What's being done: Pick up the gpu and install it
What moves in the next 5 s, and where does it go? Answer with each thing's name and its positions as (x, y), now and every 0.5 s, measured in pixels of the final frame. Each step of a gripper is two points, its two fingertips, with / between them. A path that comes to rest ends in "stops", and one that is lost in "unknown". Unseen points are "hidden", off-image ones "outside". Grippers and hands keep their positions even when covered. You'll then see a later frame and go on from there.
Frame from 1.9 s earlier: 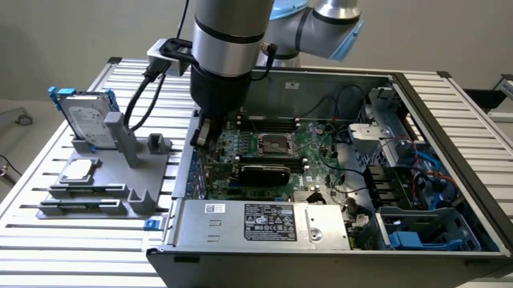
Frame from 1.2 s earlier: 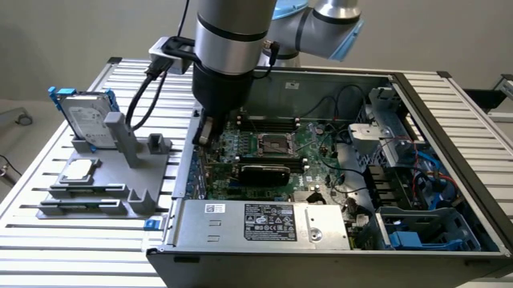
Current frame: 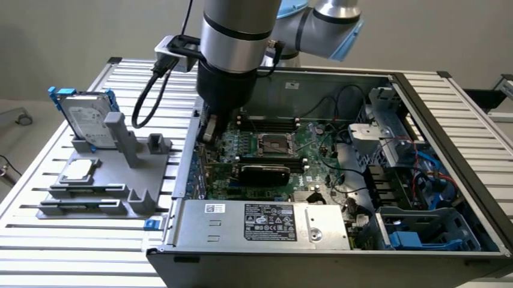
gripper: (212, 147)/(212, 147) (209, 148)/(209, 148) (208, 150)/(208, 150) (207, 151)/(207, 151) (207, 152)/(207, 153) (207, 153)/(207, 154) (207, 153)/(207, 153) (208, 148)/(208, 149) (213, 146)/(213, 146) (219, 146)/(219, 147) (226, 147)/(226, 148)

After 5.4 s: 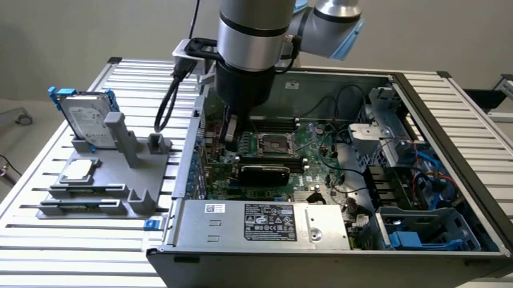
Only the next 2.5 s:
gripper: (231, 148)/(231, 148) (237, 148)/(237, 148) (241, 148)/(241, 148) stops

